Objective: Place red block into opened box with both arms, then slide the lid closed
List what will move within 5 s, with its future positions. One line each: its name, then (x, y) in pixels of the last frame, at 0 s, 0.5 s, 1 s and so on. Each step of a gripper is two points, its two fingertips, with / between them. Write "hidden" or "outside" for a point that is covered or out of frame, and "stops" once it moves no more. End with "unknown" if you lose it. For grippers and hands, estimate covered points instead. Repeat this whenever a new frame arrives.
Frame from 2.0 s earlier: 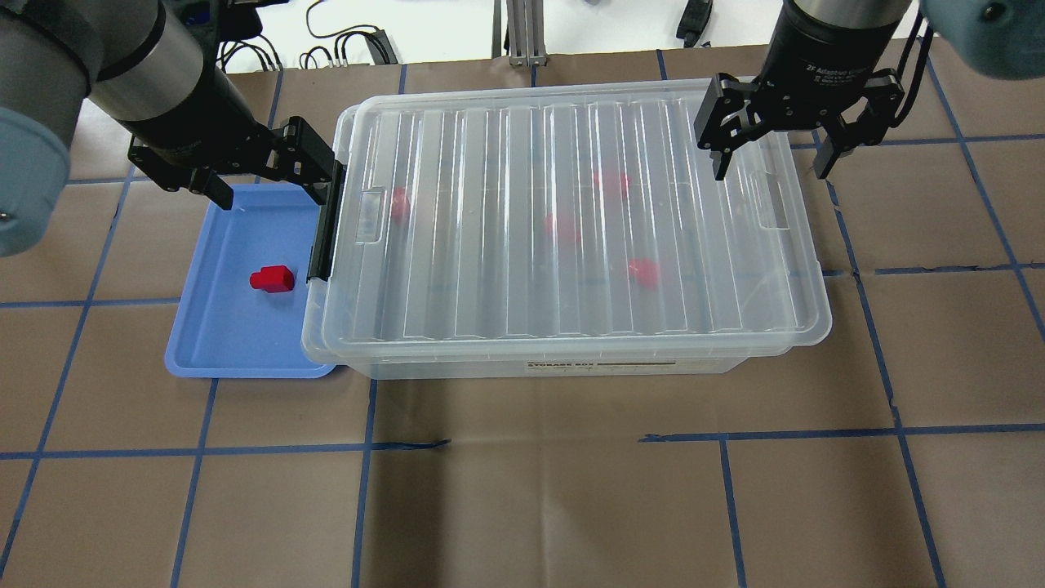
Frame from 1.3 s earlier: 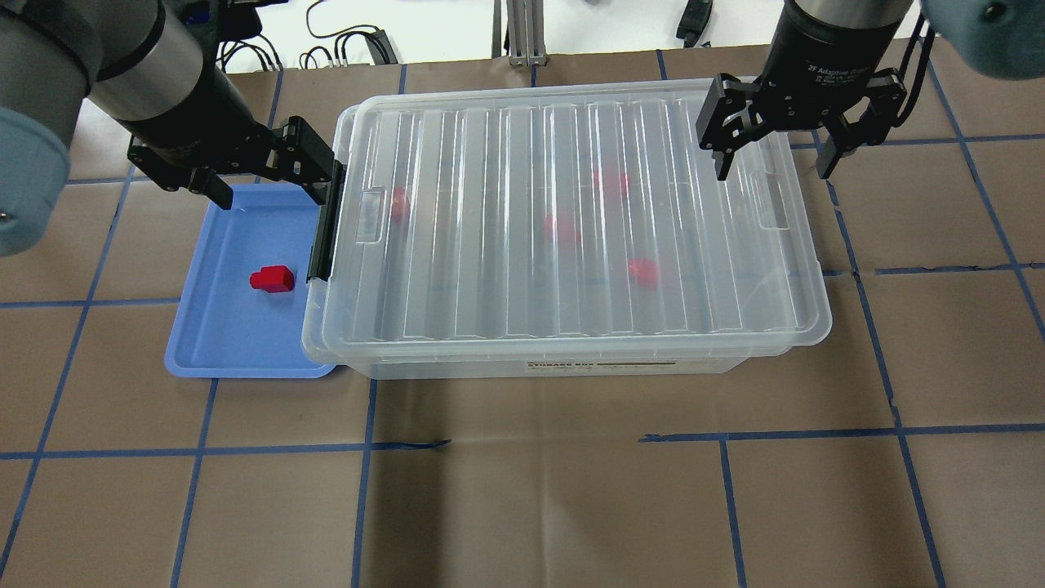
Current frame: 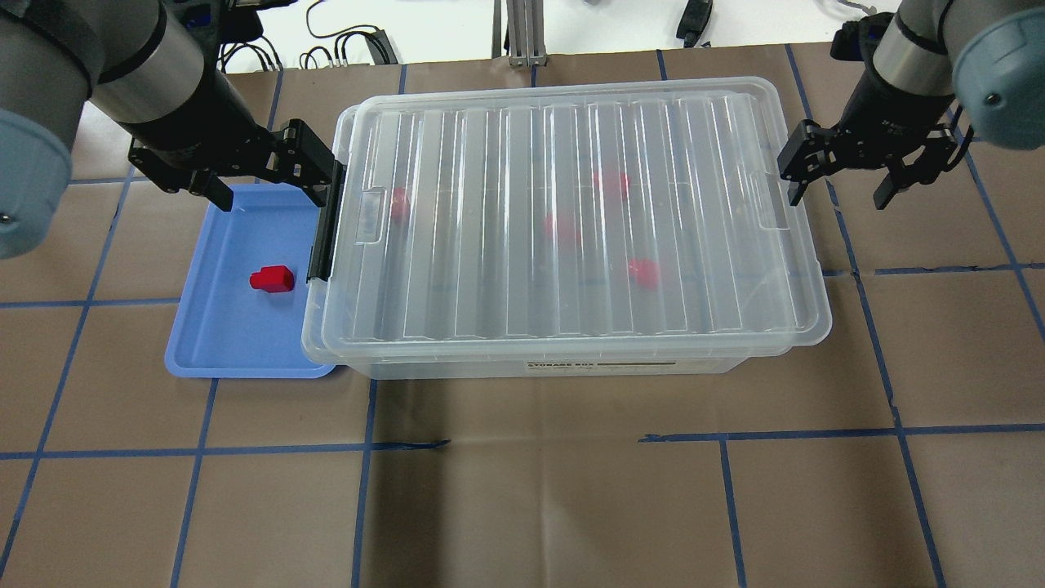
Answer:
clear plastic lid: (570, 214) (570, 214) (581, 214) (606, 214) (645, 213) (689, 212) (732, 213) (751, 213) stops
red block: (273, 279) (273, 279) (273, 279) (273, 279) (273, 279) (273, 279) (273, 279) (273, 279) (267, 273) (256, 264) (246, 254)
robot's left gripper: (235, 203)/(321, 198) (236, 203)/(321, 199) (238, 205)/(323, 201) (235, 206)/(312, 225) (215, 207)/(257, 258) (211, 189)/(214, 252) (207, 204)/(198, 263) (233, 228)/(224, 279) (269, 245)/(260, 292) (276, 263)/(270, 295) (261, 256)/(258, 275)
robot's right gripper: (796, 198)/(875, 202) (783, 227)/(857, 228) (792, 231)/(865, 230) (824, 230)/(896, 227) (862, 228)/(933, 222) (910, 227)/(984, 217) (961, 231)/(1037, 220) (983, 227)/outside (986, 196)/outside (896, 151)/(990, 157) (757, 149)/(850, 164)

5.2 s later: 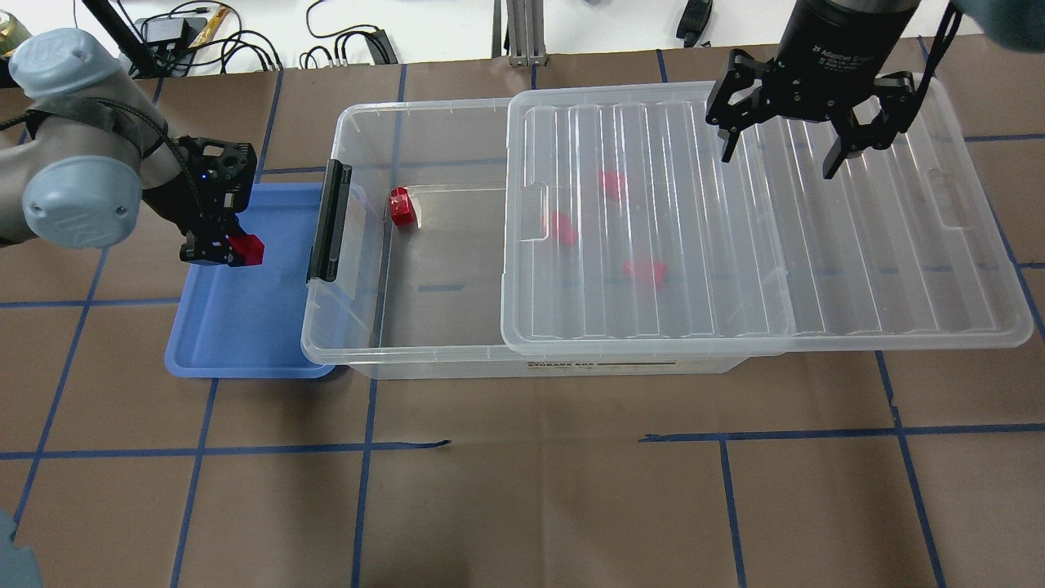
red block: (242, 250) (296, 224) (354, 212) (407, 241) (420, 263) stops
robot's left gripper: (243, 243)/(239, 263) (257, 214)/(255, 236) (359, 201)/(359, 223) (406, 235)/(406, 255) (419, 256)/(420, 274) (416, 236)/(416, 276) (378, 203)/(377, 259) (341, 176)/(369, 231) (295, 160)/(367, 187) (262, 165)/(349, 167) (242, 170)/(329, 169)
robot's right gripper: (731, 157)/(823, 172) (721, 163)/(813, 177) (721, 164)/(813, 178) (720, 167)/(812, 180) (720, 167)/(812, 181) (719, 168)/(811, 181) (751, 159)/(842, 167) (918, 151)/(1009, 151) (1040, 184)/outside (1037, 226)/outside (1009, 230)/outside

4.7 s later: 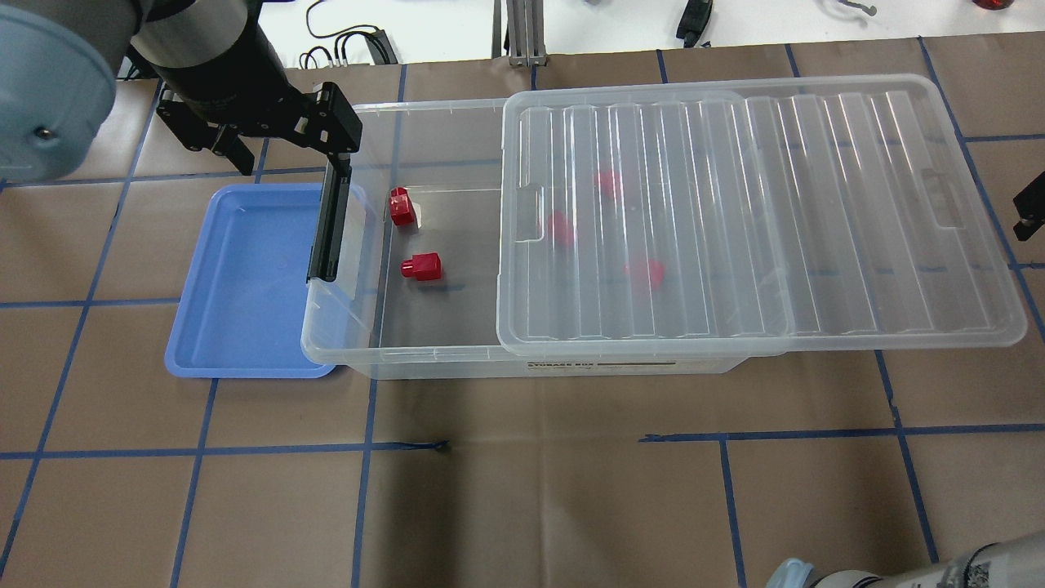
clear plastic lid: (748, 212) (748, 212) (730, 212) (710, 212) (687, 212) (661, 212) (627, 212) (599, 212) (579, 213) (565, 214) (565, 214)
robot's left gripper: (254, 168)/(342, 168) (237, 173)/(324, 172) stops
robot's right gripper: (1025, 232)/outside (1000, 229)/outside (974, 231)/outside (958, 228)/(1035, 229) (930, 232)/(1005, 233) (903, 227)/(979, 228) (869, 228)/(944, 231) (840, 226)/(915, 229) (816, 225)/(889, 228) (806, 223)/(879, 225) (820, 186)/(900, 187)

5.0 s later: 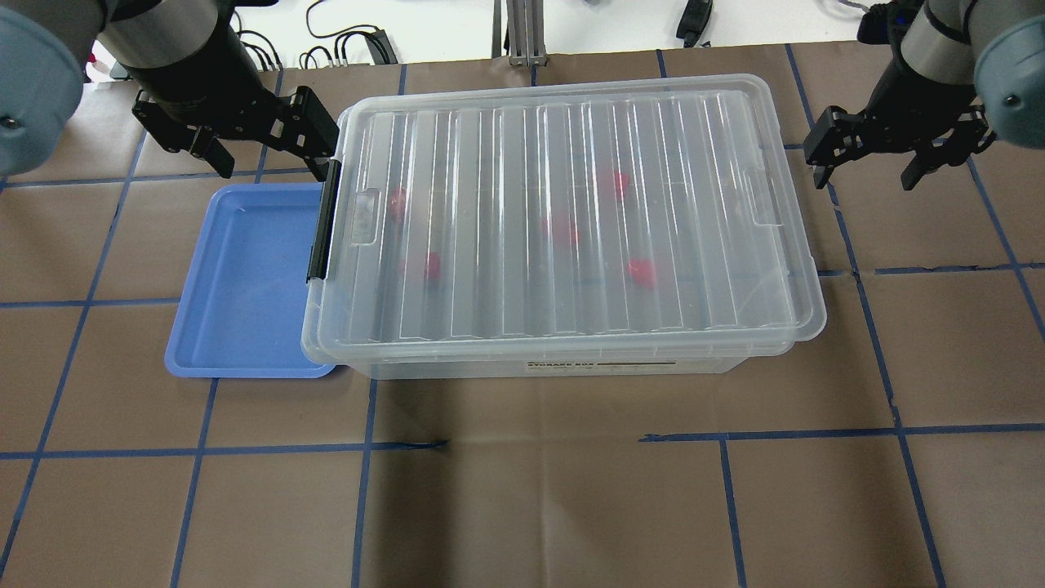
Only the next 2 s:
robot's right gripper: (819, 184)/(900, 185) (778, 174)/(869, 179) (728, 186)/(820, 191) stops

